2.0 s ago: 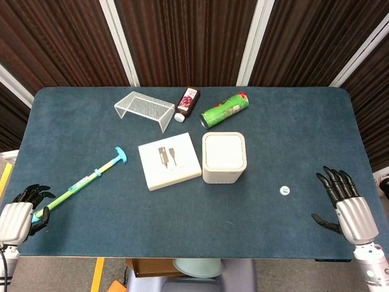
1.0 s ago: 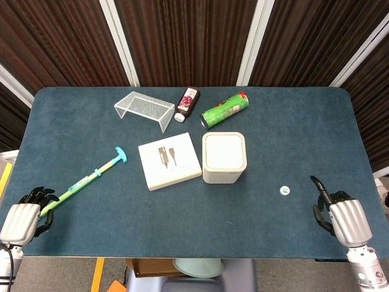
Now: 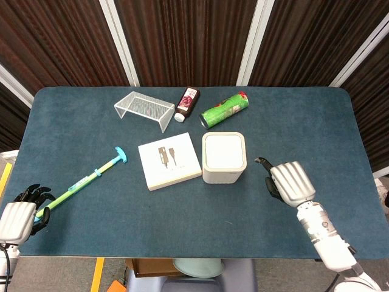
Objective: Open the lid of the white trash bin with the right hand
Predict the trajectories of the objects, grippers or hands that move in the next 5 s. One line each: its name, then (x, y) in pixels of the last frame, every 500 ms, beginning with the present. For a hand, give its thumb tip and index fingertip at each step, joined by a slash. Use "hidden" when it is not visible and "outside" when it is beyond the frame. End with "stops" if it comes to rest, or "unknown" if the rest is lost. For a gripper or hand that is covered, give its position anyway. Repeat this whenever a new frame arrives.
right hand: (267, 179)/(255, 160) (251, 173)/(242, 158) (245, 171)/(237, 158) (240, 169)/(232, 158) (237, 169)/(230, 159) (245, 172)/(238, 158) (281, 184)/(276, 156) (301, 200)/(298, 181) (296, 198)/(290, 176) (291, 196)/(286, 178) (288, 196)/(283, 181)

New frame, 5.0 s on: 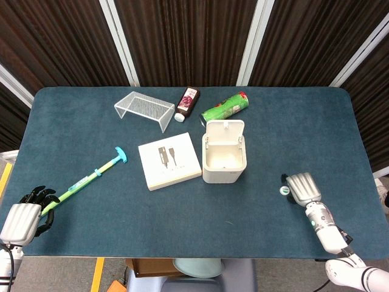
white and green bottle cap: (284, 190) (284, 190) (285, 191) (285, 188) (276, 178) (246, 159) (232, 154) hidden hidden hidden hidden
right hand: (288, 196)/(283, 181) (286, 196)/(282, 184) (286, 196)/(282, 185) (284, 194)/(282, 182) (275, 184)/(274, 171) (246, 166)/(243, 153) (232, 161)/(229, 148) (240, 170)/(229, 142) (289, 194)/(286, 156) (319, 200)/(323, 161) (316, 202)/(316, 162)

